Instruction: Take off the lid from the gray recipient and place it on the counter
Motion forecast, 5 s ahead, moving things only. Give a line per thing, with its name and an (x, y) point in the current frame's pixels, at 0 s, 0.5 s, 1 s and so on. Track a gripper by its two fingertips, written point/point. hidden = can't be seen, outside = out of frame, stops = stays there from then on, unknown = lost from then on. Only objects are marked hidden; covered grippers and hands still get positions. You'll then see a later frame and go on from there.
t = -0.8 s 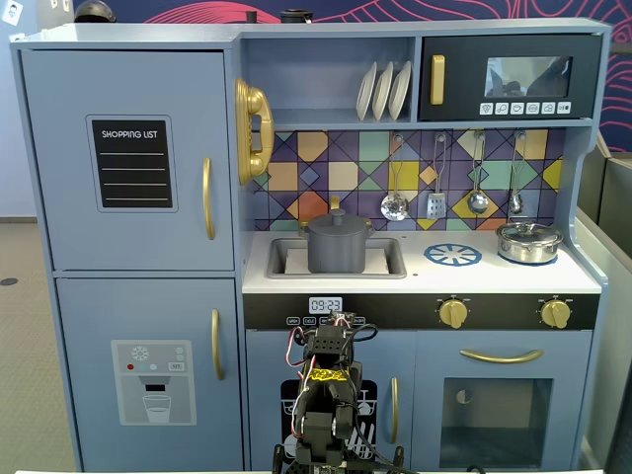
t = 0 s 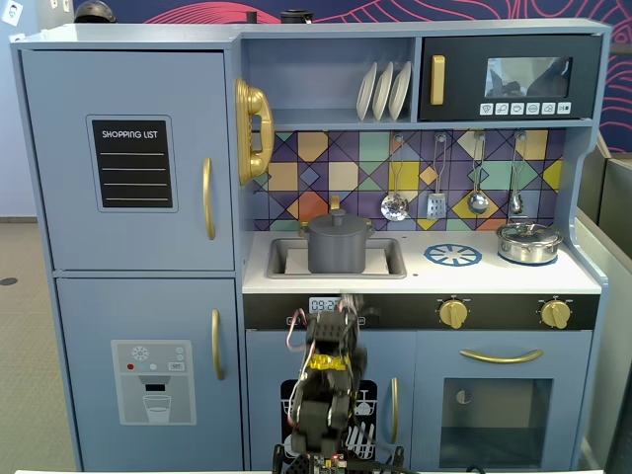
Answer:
gray pot lid: (337, 223) (337, 223) (337, 223) (336, 222) (334, 214) (331, 207) (339, 204) (392, 218) (431, 240) (442, 264) (441, 268)
black robot gripper: (334, 328)/(342, 330) (331, 288)/(343, 290) (327, 249)/(345, 249) (325, 216)/(346, 216) (324, 208)/(342, 207) (323, 201)/(338, 199) (334, 197)/(345, 196) (387, 211)/(399, 210) (425, 232)/(437, 232) (434, 253)/(447, 253) (422, 249)/(438, 250)

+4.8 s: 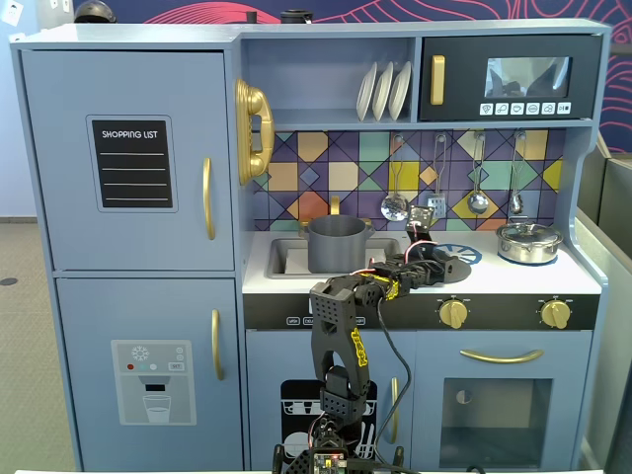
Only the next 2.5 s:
black robot gripper: (433, 256)/(448, 256) (405, 240)/(424, 241) (378, 224)/(399, 226) (327, 240)/(342, 241) (326, 312)/(333, 312) (325, 347)/(331, 347)

